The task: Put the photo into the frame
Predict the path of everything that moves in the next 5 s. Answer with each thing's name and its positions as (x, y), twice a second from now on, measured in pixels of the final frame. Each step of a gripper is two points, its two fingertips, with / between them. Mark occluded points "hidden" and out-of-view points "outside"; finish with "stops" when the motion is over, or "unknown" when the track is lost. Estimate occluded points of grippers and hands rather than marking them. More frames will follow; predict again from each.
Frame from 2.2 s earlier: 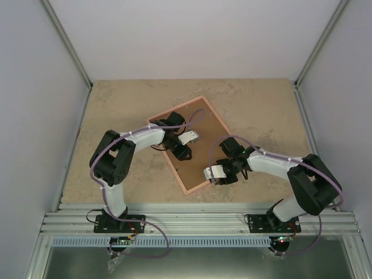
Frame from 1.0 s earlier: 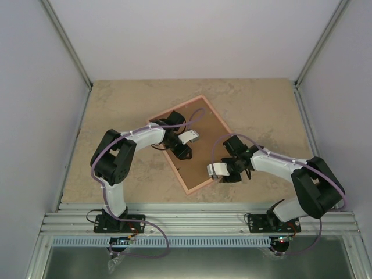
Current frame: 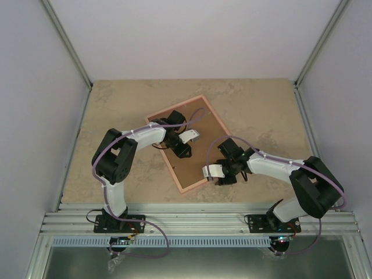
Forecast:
robot's left gripper: (187, 152)/(191, 156) (188, 153)/(190, 156) (188, 153)/(190, 156) (188, 153)/(190, 156) (188, 153)/(190, 156) (189, 140)/(195, 147) (219, 154)/(223, 165) (228, 169)/(232, 179) (226, 171)/(227, 172) (226, 172)/(227, 174) (223, 177)/(224, 180)
robot's right gripper: (216, 184)/(213, 173) (216, 185)/(213, 173) (215, 182)/(212, 171) (213, 183)/(211, 174) (211, 182)/(210, 177) (213, 159)/(214, 142) (248, 127)/(258, 117) (254, 128)/(263, 126) (253, 129)/(261, 128) (244, 136)/(248, 140) (232, 135)/(233, 143)

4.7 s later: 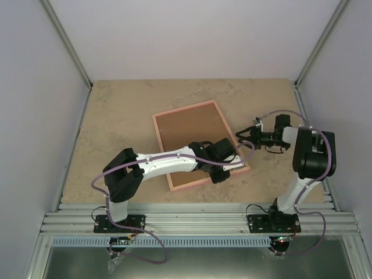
pink picture frame with photo: (197, 144) (197, 145) (198, 143) (209, 123) (228, 83) (210, 101) (195, 130) (196, 142) stops
robot's left gripper: (225, 174)/(226, 176) (224, 178)/(224, 180) (223, 176)/(224, 178) (208, 127)/(219, 149) (151, 86)/(172, 95) (94, 83)/(116, 77) (94, 86)/(114, 79) (99, 92)/(118, 86) (123, 96)/(142, 96) (137, 115)/(155, 120) (118, 122)/(137, 124)
robot's right gripper: (237, 134)/(239, 141) (228, 137)/(229, 145) (227, 139)/(227, 142) (234, 120)/(234, 122) (251, 79)/(253, 78) (220, 107)/(222, 102) (201, 144)/(202, 138) (206, 174)/(204, 156) (203, 182)/(200, 160) (226, 154)/(233, 135) (257, 139)/(269, 128)

